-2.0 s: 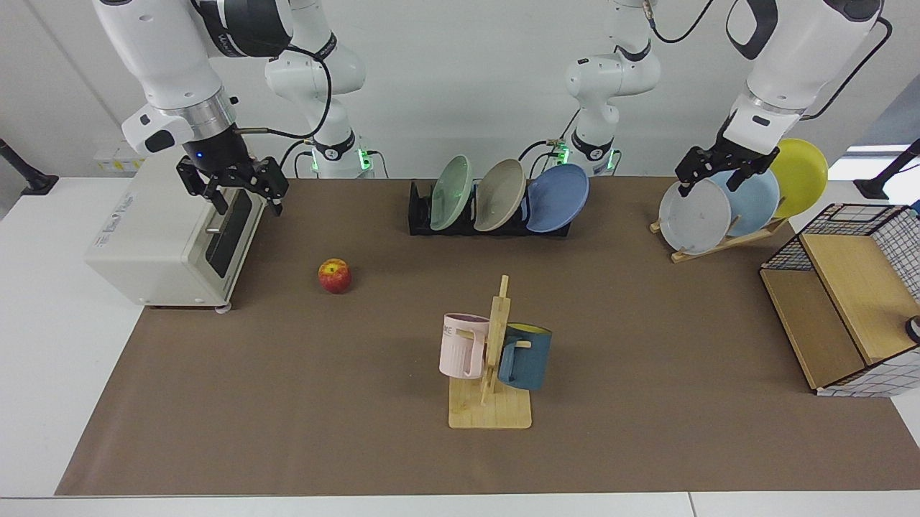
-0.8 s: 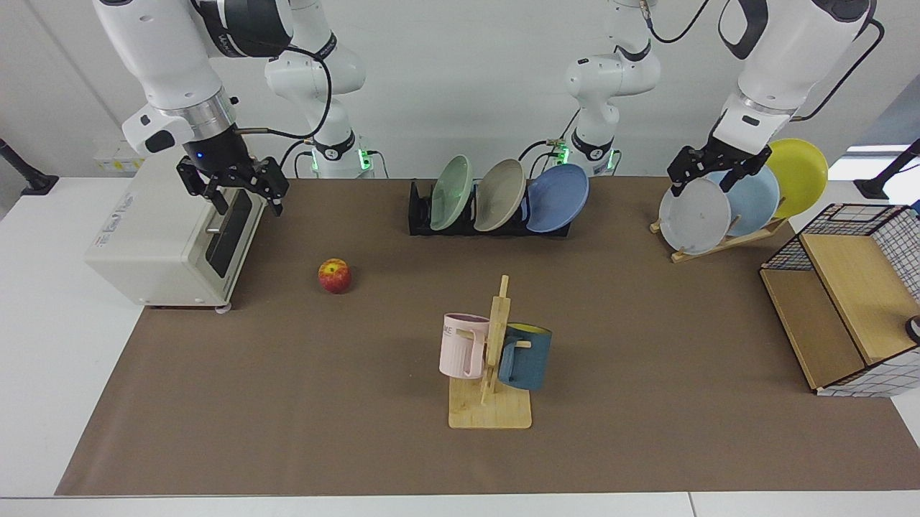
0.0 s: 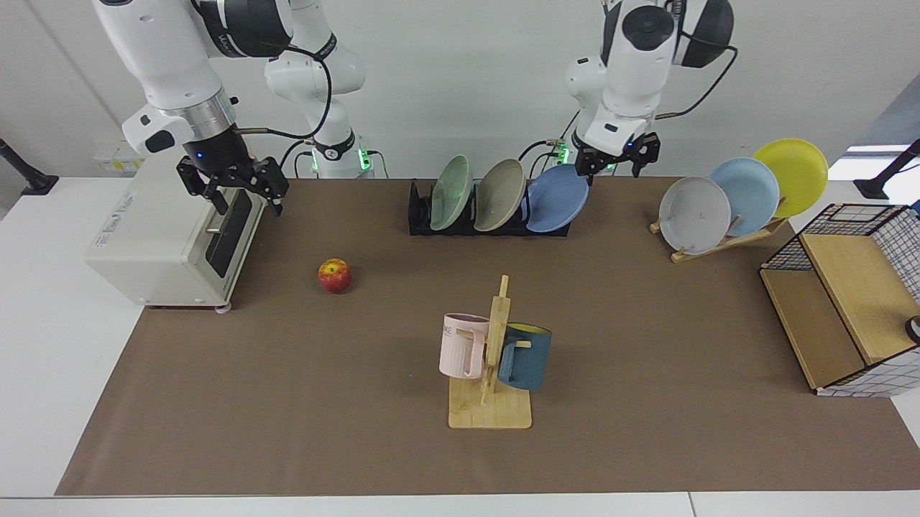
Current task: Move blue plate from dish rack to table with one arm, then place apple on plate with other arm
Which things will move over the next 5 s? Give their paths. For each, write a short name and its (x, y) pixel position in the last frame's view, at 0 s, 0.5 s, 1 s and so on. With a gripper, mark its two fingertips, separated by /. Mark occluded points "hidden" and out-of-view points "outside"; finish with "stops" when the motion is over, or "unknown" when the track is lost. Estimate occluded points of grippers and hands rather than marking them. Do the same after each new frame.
blue plate: (555, 198) (555, 198) (555, 198) (554, 198) (555, 194) (559, 188) (586, 206) (586, 252) (523, 290) (485, 290) (486, 292)
red apple: (333, 276) (333, 276) (333, 276) (333, 276) (333, 276) (333, 276) (333, 276) (332, 277) (330, 278) (319, 268) (311, 242)
robot's left gripper: (588, 184)/(630, 176) (563, 180)/(600, 171) (563, 186)/(598, 177) (573, 186)/(584, 183) (581, 181)/(585, 180) (586, 166)/(588, 166) (626, 185)/(628, 185) (626, 225)/(628, 224) (559, 278)/(560, 277) (516, 275)/(518, 274) (513, 273)/(528, 267)
robot's right gripper: (228, 213)/(278, 214) (231, 213)/(281, 214) (275, 240)/(323, 240) (303, 273)/(345, 273) (311, 277)/(351, 277) (312, 279)/(350, 279) (314, 282)/(352, 282) (318, 285)/(351, 284) (322, 287)/(350, 286) (309, 280)/(340, 279) (299, 250)/(332, 249)

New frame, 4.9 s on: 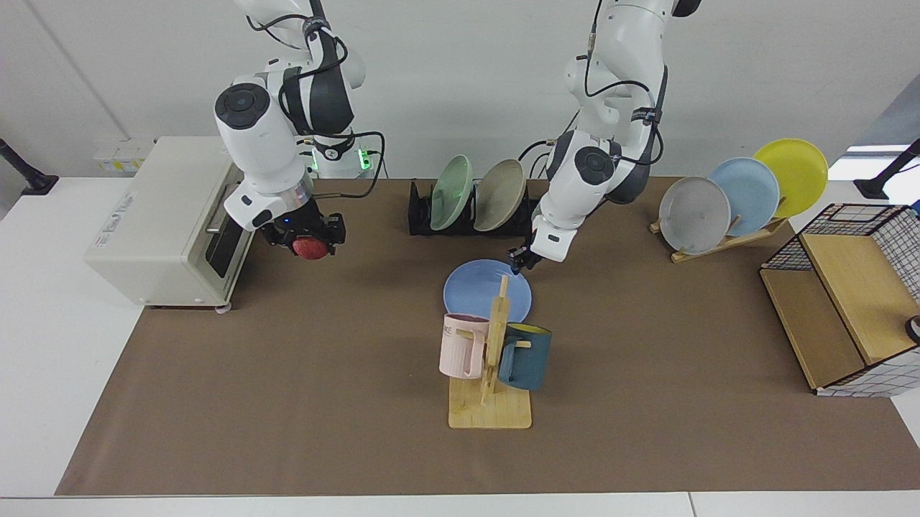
red apple: (309, 243) (321, 237) (381, 238) (454, 257) (478, 275) (485, 287) stops
robot's left gripper: (514, 273)/(525, 268) (549, 259)/(584, 246) (658, 214)/(699, 206) (674, 210)/(719, 205) stops
robot's right gripper: (300, 255)/(333, 254) (304, 247)/(337, 245) (364, 243)/(396, 244) (442, 262)/(473, 266) (472, 289)/(500, 292) (467, 291)/(502, 296) (446, 285)/(487, 289) (347, 294)/(393, 290) (258, 258)/(308, 252) (239, 223)/(289, 219) (231, 216)/(282, 215)

